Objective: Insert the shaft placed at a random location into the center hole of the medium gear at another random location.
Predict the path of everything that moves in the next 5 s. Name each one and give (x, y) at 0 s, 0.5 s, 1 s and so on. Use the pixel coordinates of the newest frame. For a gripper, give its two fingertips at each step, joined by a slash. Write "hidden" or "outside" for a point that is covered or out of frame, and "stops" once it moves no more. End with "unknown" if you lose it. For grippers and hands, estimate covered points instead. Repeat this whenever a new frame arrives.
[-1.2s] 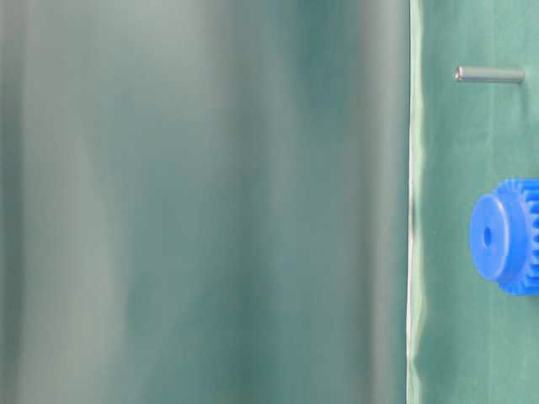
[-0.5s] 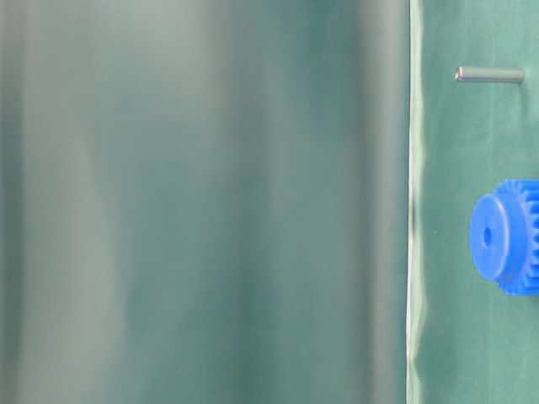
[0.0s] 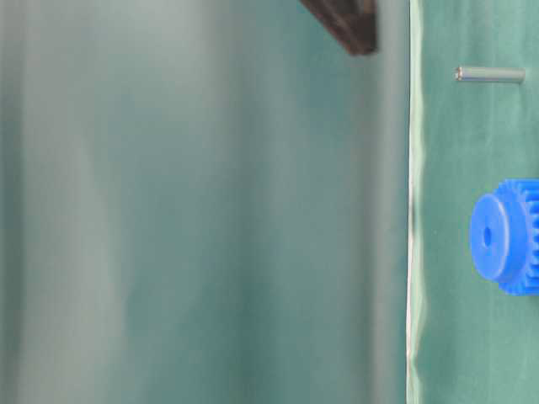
metal shaft: (490, 75) (490, 75) (490, 75) (474, 75) (435, 76) (430, 121) (426, 166) (422, 207) (424, 234) (462, 237) (485, 237)
black gripper: (371, 52)/(355, 53) (453, 70)/(430, 69) (473, 81)/(454, 80) (450, 85)/(443, 85) (408, 85)/(403, 84) (403, 130)/(398, 129) (398, 176)/(393, 174) (394, 218)/(389, 216) (395, 247)/(391, 244) (434, 251)/(428, 248) (457, 250)/(451, 247)

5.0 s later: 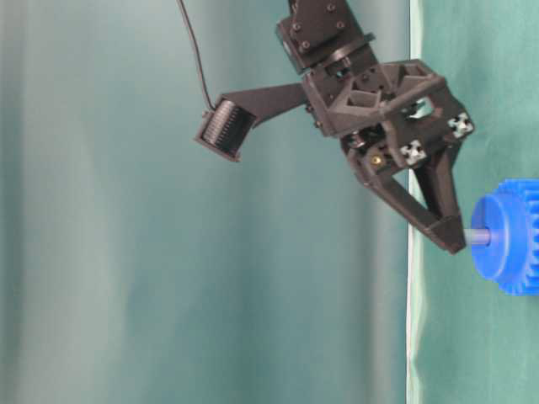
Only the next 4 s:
metal shaft: (486, 237) (498, 237) (507, 237) stops
black gripper: (458, 250)/(451, 247) (471, 251)/(463, 248) (484, 254)/(469, 247) (495, 259)/(456, 242) (456, 259)/(422, 241) (433, 229)/(403, 216) (420, 163)/(393, 157) (401, 115)/(378, 115) (395, 104)/(373, 104)

